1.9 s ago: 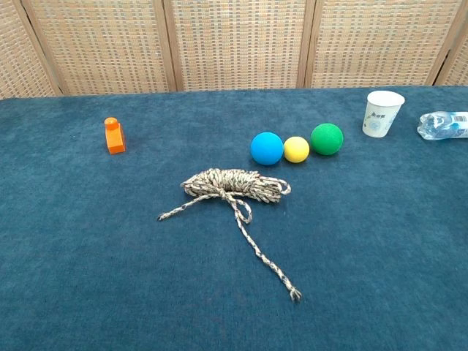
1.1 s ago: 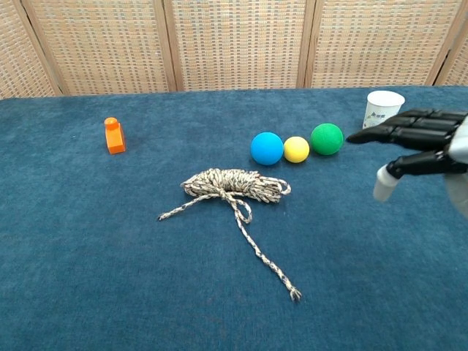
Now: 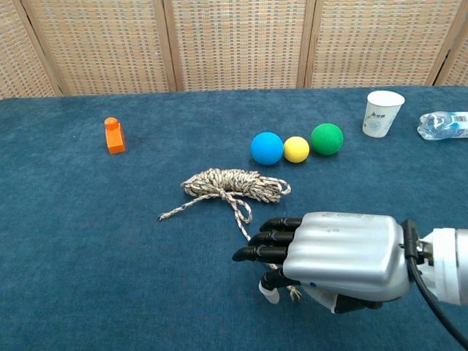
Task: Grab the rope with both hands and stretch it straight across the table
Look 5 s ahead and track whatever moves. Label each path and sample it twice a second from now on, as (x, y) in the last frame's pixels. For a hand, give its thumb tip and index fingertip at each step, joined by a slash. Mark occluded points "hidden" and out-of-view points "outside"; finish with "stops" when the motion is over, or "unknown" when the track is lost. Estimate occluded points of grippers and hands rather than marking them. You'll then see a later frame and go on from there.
left robot hand: outside outside outside outside outside outside outside outside outside (67, 197)/(86, 151) (122, 203)/(132, 180)
right robot hand: (303, 285)/(274, 301) (309, 270)/(288, 287) (324, 230)/(295, 223) (310, 228)/(291, 217) (303, 235)/(289, 225) (303, 240)/(293, 231) (302, 241)/(296, 234) (298, 235)/(294, 230) (305, 219)/(302, 213) (311, 214)/(307, 208) (307, 220)/(304, 214)

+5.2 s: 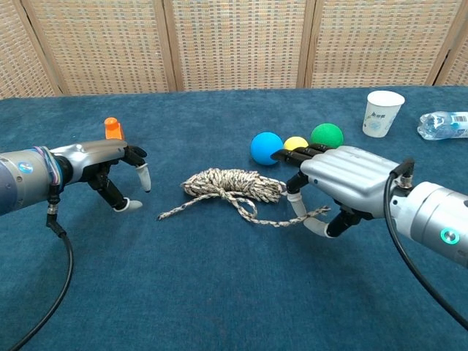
bundled speckled beige rope: (236, 190) (236, 191) (236, 191) (237, 191) (238, 190) (238, 190) (236, 191) (215, 194) (169, 187) (197, 184) (206, 189)
left robot hand: (140, 205)/(147, 189) (159, 208)/(163, 197) (164, 212)/(168, 202) (167, 217)/(171, 209) (168, 219)/(172, 212) (170, 217)/(172, 212) (166, 214)/(167, 210) (136, 186)/(138, 181) (73, 154)/(76, 149) (32, 151)/(34, 146) (25, 157)/(27, 141)
right robot hand: (306, 222)/(303, 216) (304, 225)/(301, 220) (306, 225)/(303, 219) (310, 224)/(307, 219) (312, 222)/(309, 217) (315, 221)/(312, 216) (316, 218)/(313, 213) (325, 200)/(322, 195) (370, 165)/(367, 160) (426, 147)/(422, 142) (432, 150)/(423, 133)

